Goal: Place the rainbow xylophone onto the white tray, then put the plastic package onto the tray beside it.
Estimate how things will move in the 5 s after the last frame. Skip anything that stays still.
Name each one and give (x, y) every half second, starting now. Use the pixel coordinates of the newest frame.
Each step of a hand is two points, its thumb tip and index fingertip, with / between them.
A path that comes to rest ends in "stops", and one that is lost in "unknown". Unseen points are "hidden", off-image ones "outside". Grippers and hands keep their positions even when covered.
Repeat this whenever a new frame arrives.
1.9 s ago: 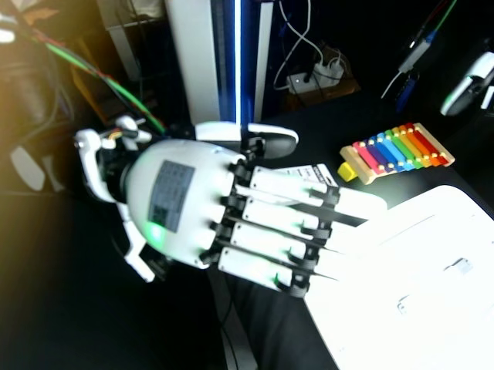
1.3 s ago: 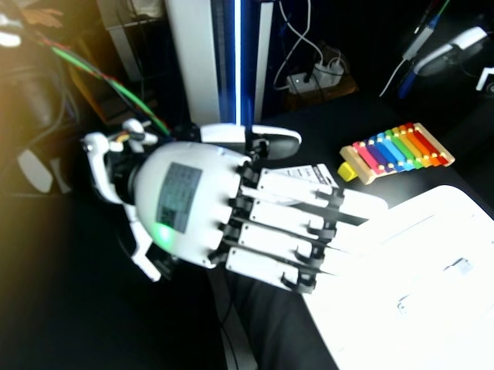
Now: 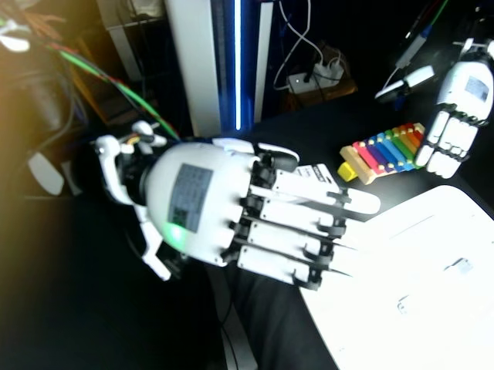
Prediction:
rainbow xylophone: (398, 153) (398, 153) (398, 153) (398, 153) (398, 153) (402, 156) (406, 161) (409, 160) (418, 160) (432, 158) (480, 160)
white tray: (426, 291) (426, 291) (426, 291) (426, 291) (426, 292) (432, 289) (432, 269) (415, 254) (400, 273) stops
left robot hand: (298, 160)/(380, 205) (297, 159)/(378, 205) (296, 160)/(377, 203) (296, 164)/(375, 201) (298, 159)/(380, 195) (301, 152)/(386, 187) (300, 152)/(385, 187) (300, 152)/(385, 186) (299, 155)/(385, 185) (299, 154)/(385, 183) (301, 153)/(389, 183)
right robot hand: (377, 97)/(418, 164) (371, 99)/(409, 170) (368, 109)/(404, 181) (366, 114)/(400, 186) (368, 120)/(397, 187) (376, 132)/(393, 188) (381, 136)/(395, 184) (381, 137)/(406, 180) (387, 139)/(415, 180) (401, 141)/(448, 182) (444, 146)/(492, 189)

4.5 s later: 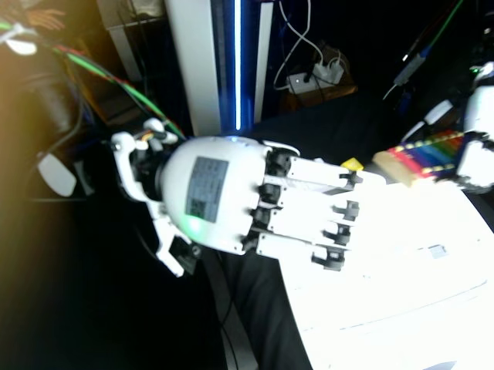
rainbow xylophone: (432, 158) (480, 160) (480, 200) (480, 239) (467, 248) (464, 251) (462, 254) (461, 257) (455, 257) stops
left robot hand: (299, 154)/(385, 183) (301, 153)/(389, 183) (315, 146)/(418, 156) (328, 139)/(448, 129) (333, 133)/(451, 117) (339, 123)/(457, 102) (341, 120)/(458, 97) (343, 116)/(461, 88) (337, 103)/(461, 64) (316, 91)/(439, 56) (294, 98)/(405, 88)
right robot hand: (401, 141)/(448, 182) (444, 146)/(492, 189) (441, 180)/(492, 224) (438, 214)/(492, 258) (420, 224)/(492, 268) (415, 226)/(492, 276) (414, 228)/(491, 281) (418, 230)/(492, 283) (432, 216)/(492, 271) (448, 185)/(492, 246) (445, 163)/(492, 226)

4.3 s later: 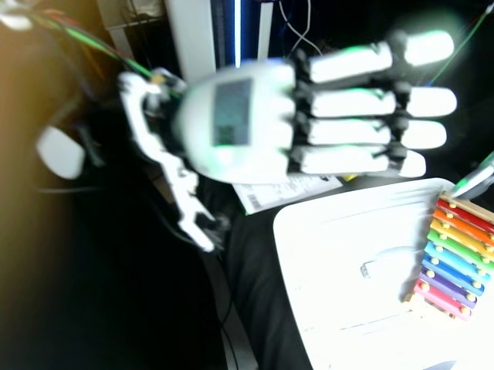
rainbow xylophone: (455, 257) (455, 257) (455, 257) (455, 257) (455, 257) (455, 257) (454, 257) (447, 256) (440, 254) (436, 254) (435, 254)
white tray: (400, 273) (400, 273) (400, 273) (400, 273) (400, 273) (400, 273) (399, 273) (393, 272) (387, 271) (383, 271) (381, 271)
white plastic package: (286, 186) (286, 186) (286, 186) (286, 186) (286, 186) (286, 186) (285, 185) (280, 180) (275, 176) (272, 175) (278, 176)
left robot hand: (324, 89)/(453, 43) (303, 95)/(419, 75) (281, 102)/(385, 107) (259, 108)/(350, 139) (246, 125)/(326, 164) (244, 130)/(318, 171) (242, 135)/(309, 177) (244, 146)/(296, 178) (246, 156)/(284, 178) (247, 161)/(278, 179) (254, 160)/(286, 175)
right robot hand: (449, 194)/(492, 254) (446, 172)/(492, 234) (443, 150)/(492, 213) (439, 128)/(492, 193) (442, 126)/(492, 193) (439, 126)/(492, 193) (436, 127)/(492, 193) (435, 128)/(492, 194) (435, 129)/(492, 195) (434, 130)/(492, 196) (431, 132)/(492, 197)

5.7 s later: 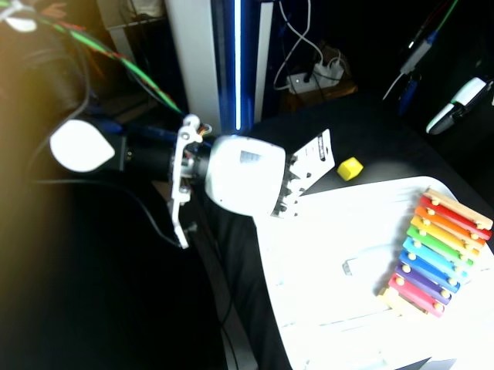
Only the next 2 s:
white plastic package: (289, 176) (290, 178) (291, 186) (302, 202) (313, 207)
left robot hand: (268, 156)/(298, 167) (273, 155)/(304, 165) (285, 155)/(320, 164) (303, 156)/(344, 170) (311, 156)/(352, 168)
right robot hand: (427, 132)/(492, 197) (425, 132)/(492, 197) (422, 134)/(492, 193) (421, 134)/(492, 189) (421, 134)/(492, 186)

